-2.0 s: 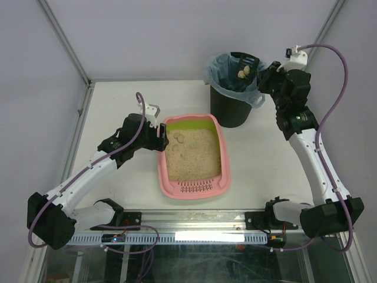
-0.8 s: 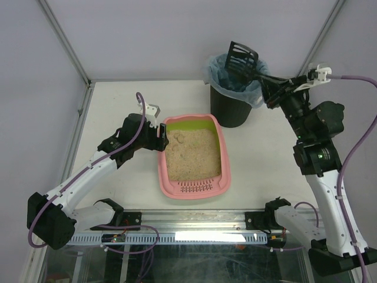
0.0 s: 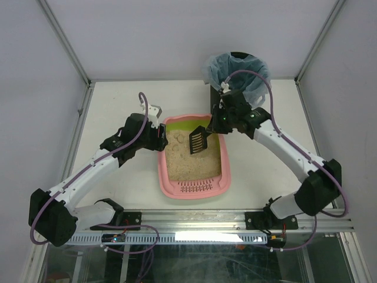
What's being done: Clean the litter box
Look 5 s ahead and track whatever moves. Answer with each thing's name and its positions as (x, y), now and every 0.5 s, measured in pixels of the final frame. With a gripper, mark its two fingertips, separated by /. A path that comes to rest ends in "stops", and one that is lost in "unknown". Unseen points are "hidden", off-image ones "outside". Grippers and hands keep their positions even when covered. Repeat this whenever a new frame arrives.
black slotted litter scoop: (204, 137) (197, 134) (185, 139) (188, 143) (196, 146) (203, 148) (199, 145) (199, 141) (201, 136) (204, 132) (207, 124)
beige litter clump: (180, 139) (180, 139) (176, 140) (179, 142) (186, 143) (194, 143) (190, 141) (190, 138) (191, 136) (193, 134) (196, 128)
robot's right gripper: (208, 129)/(210, 130) (200, 127)/(202, 127) (187, 135)/(188, 135) (193, 141)/(195, 141) (208, 147)/(210, 148) (217, 150)/(217, 151) (212, 147)/(213, 148) (213, 143)/(214, 144) (216, 143)/(217, 144) (216, 141)/(217, 142) (223, 124)/(224, 125)

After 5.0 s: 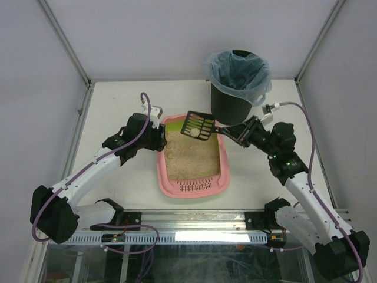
black slotted litter scoop: (206, 127) (234, 87) (250, 64) (245, 63) (230, 88) (208, 128) (195, 138) (185, 143) (183, 148) (188, 150) (197, 152)
beige litter clump: (195, 132) (222, 91) (234, 75) hidden hidden hidden hidden hidden hidden hidden hidden
beige litter clump: hidden hidden hidden hidden hidden hidden hidden hidden (170, 146) (175, 145) (185, 144)
robot's right gripper: (222, 128)/(223, 129) (248, 79)/(249, 80) (258, 69)/(260, 70) (248, 73)/(251, 72) (242, 83)/(244, 83) (215, 132)/(217, 132) (201, 131)/(203, 132) (186, 142)/(187, 142) (186, 146)/(188, 147) (195, 149)/(196, 150) (207, 153)/(208, 153)

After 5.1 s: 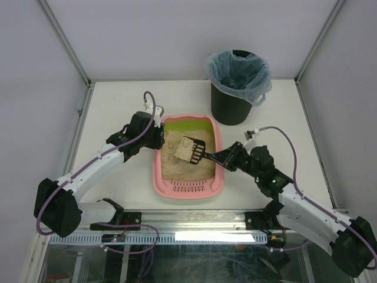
black slotted litter scoop: (199, 152) (203, 146) (199, 146) (195, 147) (194, 150) (193, 153) (194, 152) (204, 133) (233, 98) (255, 63) (243, 57)
beige litter clump: (187, 143) (194, 136) (192, 137) (191, 139) (190, 141) (186, 147) (184, 150) (195, 131) (224, 93) (246, 67) (239, 61)
robot's right gripper: (210, 155)/(211, 155) (215, 153)/(216, 154) (212, 153)/(212, 153) (210, 151)/(210, 152) (208, 153)/(209, 154) (207, 155)/(207, 155) (209, 154)/(209, 155) (217, 136)/(218, 137) (243, 106)/(243, 107) (259, 70)/(261, 72) (247, 66)/(249, 65)

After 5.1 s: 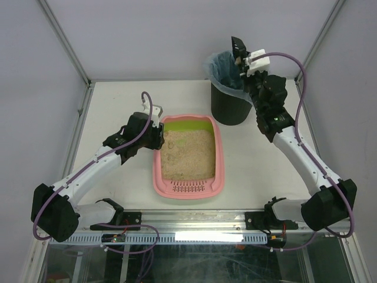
black slotted litter scoop: (242, 57) (227, 78) (210, 109) (199, 135) (192, 145) (186, 153) (180, 159) (183, 160) (189, 157) (196, 153) (196, 147)
robot's right gripper: (245, 67)/(247, 66) (241, 68)/(243, 67) (227, 93)/(229, 93) (204, 135)/(206, 135) (197, 138)/(199, 138) (189, 151)/(191, 151) (181, 157)/(183, 157) (189, 158)/(190, 158) (198, 157)/(199, 157) (207, 158)/(208, 159) (207, 151)/(208, 152)

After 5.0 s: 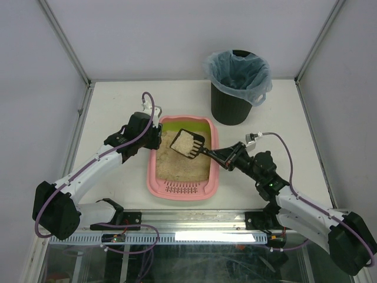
black slotted litter scoop: (196, 147) (195, 143) (194, 145) (194, 145) (193, 140) (191, 139) (185, 144) (178, 147) (179, 149) (185, 151) (194, 151)
beige litter clump: (168, 145) (168, 145) (168, 145) (168, 145) (168, 145) (168, 145) (168, 145) (167, 145) (167, 146) (171, 147) (182, 144)
robot's right gripper: (208, 151)/(209, 152) (209, 148)/(210, 149) (209, 148)/(209, 149) (208, 148)/(208, 149) (204, 146)/(206, 147) (199, 136)/(201, 137) (189, 138)/(191, 138) (182, 144)/(183, 145) (183, 147)/(184, 148) (193, 147)/(195, 147) (208, 154)/(208, 155)

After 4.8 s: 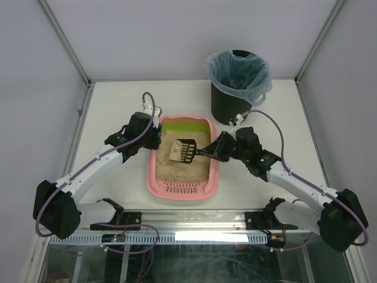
black slotted litter scoop: (191, 152) (201, 149) (199, 147) (199, 144) (200, 135) (219, 95) (243, 78) (249, 69) (245, 58) (247, 62) (209, 110)
beige litter clump: (177, 146) (191, 142) (190, 141) (190, 141) (187, 134) (205, 91) (229, 77) (238, 71) hidden hidden hidden
robot's right gripper: (201, 151)/(202, 151) (214, 152)/(214, 154) (213, 150)/(214, 151) (214, 147)/(214, 148) (213, 145)/(214, 146) (237, 90)/(237, 91) (259, 75)/(260, 76) (256, 77)/(258, 76) (251, 71)/(254, 70) (253, 72)/(256, 71) (218, 111)/(220, 111)

